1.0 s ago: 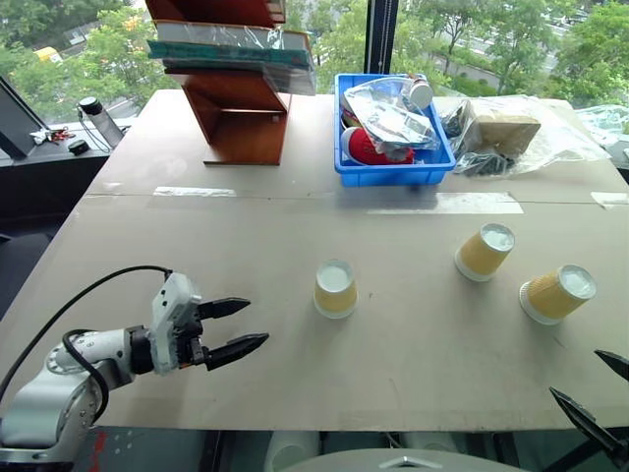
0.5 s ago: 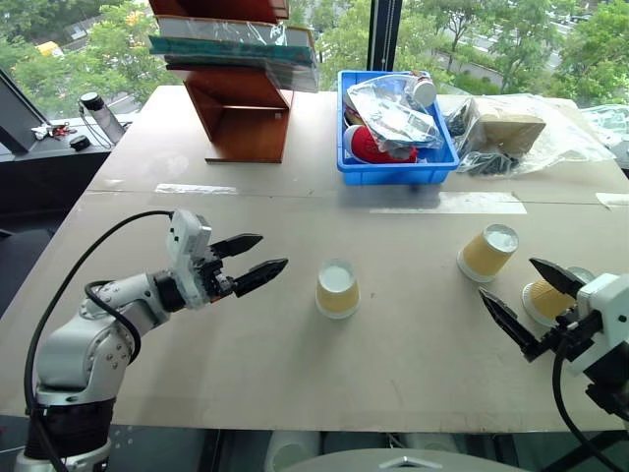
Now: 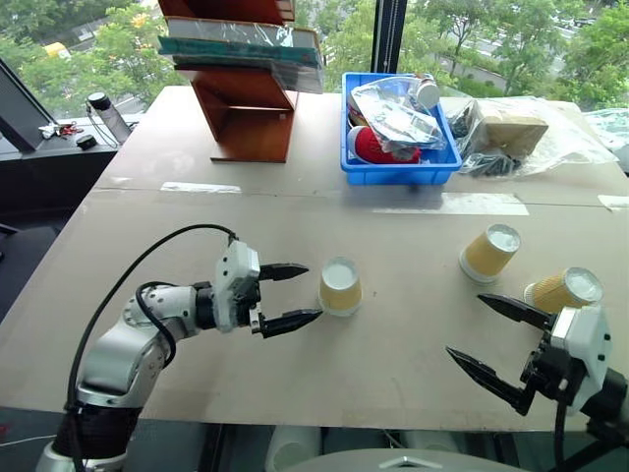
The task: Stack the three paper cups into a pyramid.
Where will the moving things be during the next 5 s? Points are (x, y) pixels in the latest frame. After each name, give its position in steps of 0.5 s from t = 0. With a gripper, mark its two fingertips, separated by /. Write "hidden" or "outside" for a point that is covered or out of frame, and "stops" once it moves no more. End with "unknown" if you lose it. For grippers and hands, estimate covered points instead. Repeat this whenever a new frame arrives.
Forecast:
yellow paper cup: (341, 286) (341, 286) (348, 281) (354, 275) (353, 276) (352, 280) (351, 280) (349, 281) stops
yellow paper cup: (562, 297) (562, 297) (562, 297) (562, 297) (562, 297) (562, 297) (562, 296) (558, 294) (558, 294) (545, 296) (488, 302)
yellow paper cup: (489, 254) (489, 254) (489, 254) (489, 254) (489, 254) (489, 254) (489, 253) (486, 251) (486, 251) (484, 250) (478, 248)
left gripper: (310, 269)/(323, 312) (336, 262)/(349, 295) (342, 258)/(355, 289) (348, 254)/(361, 283) (347, 254)/(360, 286) (331, 264)/(341, 305) (308, 281)/(309, 336) (345, 297)/(341, 386) (333, 272)/(335, 350) (323, 270)/(325, 348) (296, 256)/(304, 319)
right gripper: (477, 296)/(445, 347) (501, 326)/(464, 374) (503, 322)/(463, 367) (504, 317)/(461, 360) (506, 310)/(461, 351) (537, 292)/(486, 326) (617, 281)/(554, 300) (609, 273)/(553, 284) (596, 274)/(544, 279) (573, 277)/(541, 285) (511, 277)/(484, 298)

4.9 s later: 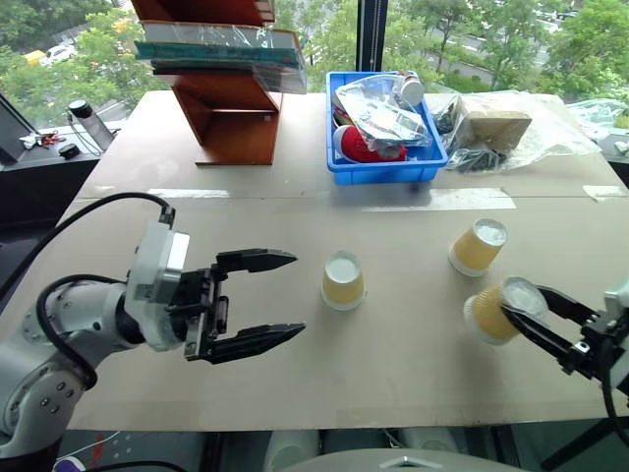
yellow paper cup: (504, 311) (424, 268) (404, 279) (393, 287) stops
yellow paper cup: (478, 248) hidden (486, 248) (486, 248) (486, 248) (486, 248) (486, 248) (480, 243) (464, 232) (407, 236) (376, 249)
left gripper: (298, 258)/(306, 325) (291, 251)/(299, 294) (282, 270)/(286, 318) (275, 280)/(277, 331) (276, 276)/(279, 327) (284, 259)/(287, 312) (292, 243)/(295, 296) (292, 234)/(295, 287) (284, 242)/(287, 290) (275, 252)/(279, 300) (269, 260)/(274, 307)
right gripper: (530, 285)/(501, 306) (436, 243)/(414, 267) (415, 251)/(395, 279) (403, 259)/(383, 287) (418, 255)/(395, 282) (463, 241)/(432, 263) (509, 227)/(469, 244) (513, 218)/(474, 233) (487, 208)/(455, 226) (421, 204)/(398, 237) (385, 212)/(367, 254)

